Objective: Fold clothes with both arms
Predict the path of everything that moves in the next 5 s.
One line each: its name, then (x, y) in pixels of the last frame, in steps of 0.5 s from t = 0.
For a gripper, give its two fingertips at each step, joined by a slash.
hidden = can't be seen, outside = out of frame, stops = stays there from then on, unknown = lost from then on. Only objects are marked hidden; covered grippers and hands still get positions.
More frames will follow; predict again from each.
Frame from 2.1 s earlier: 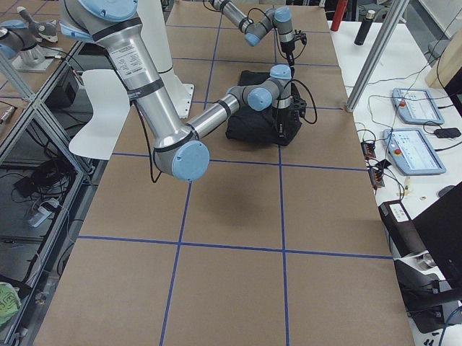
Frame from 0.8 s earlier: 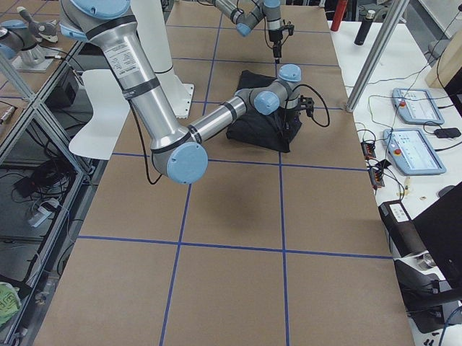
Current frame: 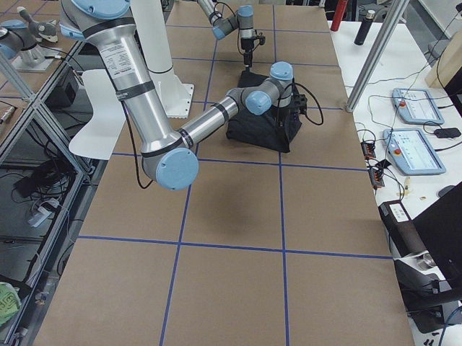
black garment: (264, 111) (264, 111) (265, 111) (265, 111) (268, 105) (271, 99) (277, 93) (284, 90) (285, 89) stops
robot's left gripper: (251, 69)/(248, 72) (249, 72)/(246, 76) (248, 75)/(247, 78) (248, 76)/(247, 77) (248, 75)/(248, 75) (263, 65)/(263, 65) (289, 63)/(289, 63) (306, 60)/(306, 61) (310, 52)/(307, 56) (305, 46)/(300, 52) (303, 45)/(298, 52)
robot's right gripper: (279, 123)/(280, 138) (279, 123)/(280, 138) (279, 124)/(280, 139) (278, 124)/(280, 139) (277, 124)/(279, 138) (276, 122)/(278, 137) (275, 120)/(277, 135) (274, 120)/(276, 134) (271, 114)/(273, 128) (281, 102)/(281, 115) (283, 102)/(283, 114)

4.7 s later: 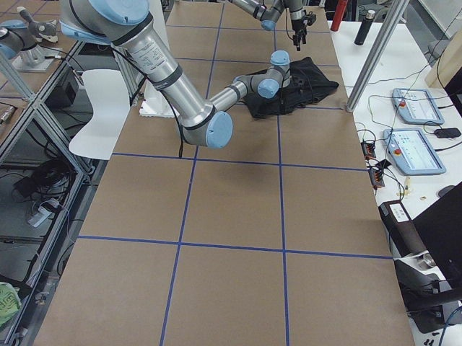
black garment: (287, 88) (287, 88) (287, 88) (287, 88) (287, 88) (287, 88) (288, 87) (286, 87) (277, 91) (270, 94) (265, 96)
robot's right gripper: (284, 101)/(283, 114) (282, 104)/(282, 115) (280, 107)/(280, 116) (279, 108)/(279, 117) (278, 109)/(278, 117) (278, 110)/(278, 116) (278, 110)/(278, 110) (272, 106)/(272, 106) (253, 106)/(253, 107) (238, 106)/(238, 106) (237, 101)/(237, 108)

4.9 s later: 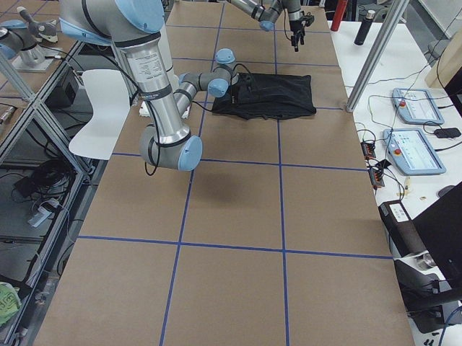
robot's right gripper: (237, 103)/(237, 108) (233, 95)/(233, 106) (224, 101)/(228, 108) (221, 102)/(223, 106) (220, 102)/(222, 105) (221, 103)/(222, 105) (222, 104)/(222, 104) (221, 105)/(221, 105) (216, 112)/(216, 112) (212, 111)/(213, 116) (217, 100)/(219, 112)

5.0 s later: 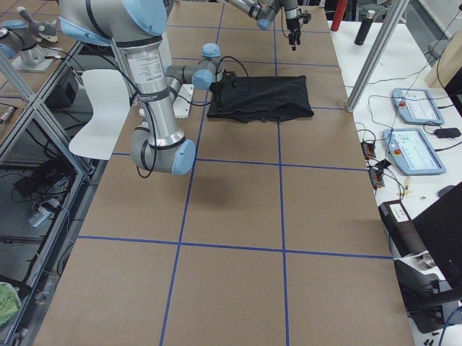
robot's left gripper: (297, 47)/(293, 52) (271, 52)/(268, 55) (242, 64)/(242, 66) (222, 74)/(223, 75) (219, 77)/(220, 79) stops
robot's right gripper: (217, 100)/(220, 112) (225, 99)/(224, 111) (228, 100)/(225, 113) (229, 105)/(227, 119) (229, 105)/(227, 119) (229, 105)/(227, 119) (229, 105)/(227, 119) (233, 105)/(230, 119) (232, 105)/(229, 118) (230, 109)/(227, 121) (229, 113)/(228, 119)

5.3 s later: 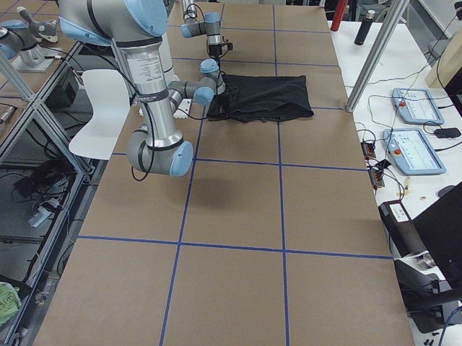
black garment: (261, 98) (261, 98) (261, 98) (261, 98) (261, 98) (261, 97) (253, 98) (242, 99) (243, 99) (244, 100) (247, 100)
robot's left gripper: (219, 80)/(219, 80) (219, 80)/(219, 80) (219, 80)/(219, 80) (219, 80)/(219, 80) (219, 80)/(219, 80) (219, 79)/(219, 79) (217, 78)/(217, 78) (205, 69)/(205, 69) (203, 62)/(203, 62) (217, 61)/(217, 61) (234, 63)/(234, 63)
robot's right gripper: (229, 113)/(228, 119) (229, 113)/(228, 119) (229, 114)/(228, 119) (228, 114)/(227, 119) (228, 116)/(227, 117) (228, 114)/(228, 114) (223, 108)/(223, 108) (204, 101)/(204, 101) (204, 97)/(204, 97) (213, 99)/(213, 99) (228, 101)/(228, 101)

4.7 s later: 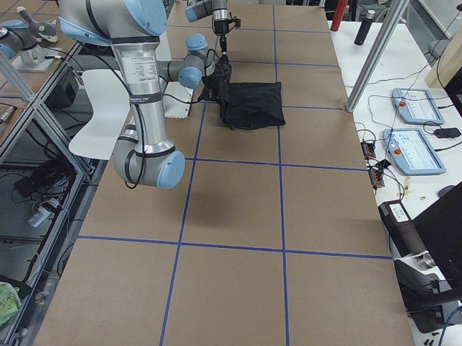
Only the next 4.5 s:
black garment: (245, 100) (250, 101) (255, 101) (258, 101) (262, 102) (266, 104) stops
robot's left gripper: (226, 62)/(226, 62) (242, 64)/(242, 64) (256, 66)/(256, 66) (266, 74)/(266, 74) (276, 77)/(276, 78) (283, 74)/(283, 77) (284, 63)/(283, 68) (282, 61)/(280, 66) stops
robot's right gripper: (219, 101)/(219, 101) (238, 101)/(238, 101) (254, 104)/(254, 104) (264, 105)/(264, 105) (269, 112)/(269, 112) (276, 113)/(276, 117) (275, 93)/(272, 105) (256, 86)/(254, 96) (257, 88)/(256, 92) (259, 93)/(259, 93)

